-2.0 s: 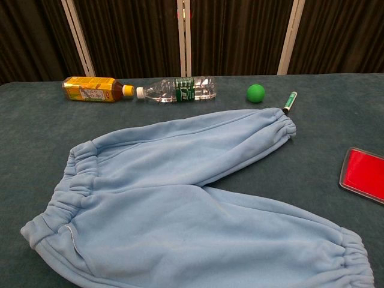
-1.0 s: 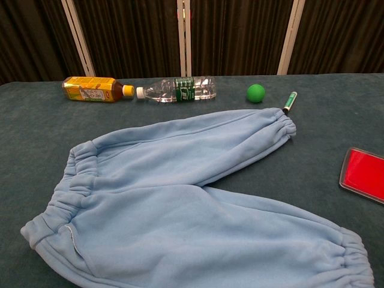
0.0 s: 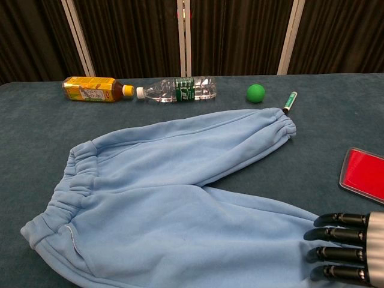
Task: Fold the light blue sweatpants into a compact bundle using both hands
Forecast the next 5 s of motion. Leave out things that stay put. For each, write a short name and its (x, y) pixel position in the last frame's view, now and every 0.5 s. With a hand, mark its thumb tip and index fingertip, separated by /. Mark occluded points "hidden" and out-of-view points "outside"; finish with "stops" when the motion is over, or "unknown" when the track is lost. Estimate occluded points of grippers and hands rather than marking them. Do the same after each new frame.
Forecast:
light blue sweatpants: (184, 210) (184, 210) (183, 208) (182, 207) (182, 205) (183, 205) (183, 211) (177, 232) (174, 243) (173, 243) (164, 207)
left hand: outside outside outside (4, 199)/(13, 162) (23, 250)/(66, 211) (39, 250)/(60, 235) (29, 257)/(41, 245) (0, 287)/(10, 279) (0, 287)/(0, 287) (0, 287)/(0, 282) (22, 220)/(33, 199)
right hand: (357, 287)/(311, 278) (353, 287)/(319, 273) (339, 262)/(314, 256) (333, 247)/(313, 246) (341, 241)/(320, 242) (346, 239)/(326, 241) (365, 249)/(343, 254) (383, 283)/(372, 287) (383, 287)/(383, 287) (383, 287)/(383, 287) (316, 157)/(295, 164)

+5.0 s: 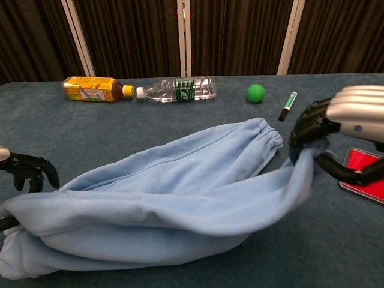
light blue sweatpants: (164, 207) (146, 194) (143, 189) (142, 187) stops
left hand: (22, 220)/(33, 199) (36, 196)/(29, 178) (28, 198)/(39, 162) (5, 188)/(37, 120) (0, 172)/(22, 106) (0, 161)/(32, 99) (27, 165)/(87, 112) (95, 172)/(154, 128) (175, 199)/(227, 161) (183, 197)/(222, 163) (154, 172)/(189, 140)
right hand: (316, 157)/(295, 164) (255, 126)/(242, 131) (244, 119)/(233, 122) (237, 119)/(224, 111) (235, 117)/(207, 65) (273, 90)/(248, 19) (356, 95)/(327, 14) outside outside outside outside

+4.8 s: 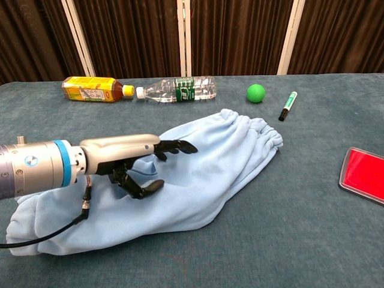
light blue sweatpants: (143, 185) (143, 185) (143, 185) (143, 185) (144, 185) (149, 184) (153, 183) (142, 179) (113, 186) (93, 196) (112, 180)
left hand: (164, 182)/(197, 151) (138, 156)/(175, 122) (82, 156)/(128, 116) (12, 195)/(66, 145) (2, 230)/(58, 169) (18, 243)/(81, 177) (33, 235)/(97, 178) (18, 213)/(78, 166) (0, 198)/(57, 156) outside (37, 155)/(72, 123)

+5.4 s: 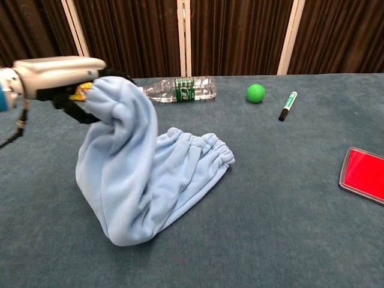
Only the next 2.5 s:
light blue sweatpants: (140, 164) (157, 170) (160, 166) (160, 166) (164, 167) (168, 169)
left hand: (112, 117)/(137, 94) (167, 145)/(186, 114) (179, 116)/(206, 58) (147, 114)/(172, 88) (148, 141)/(171, 136) (163, 156)/(185, 149)

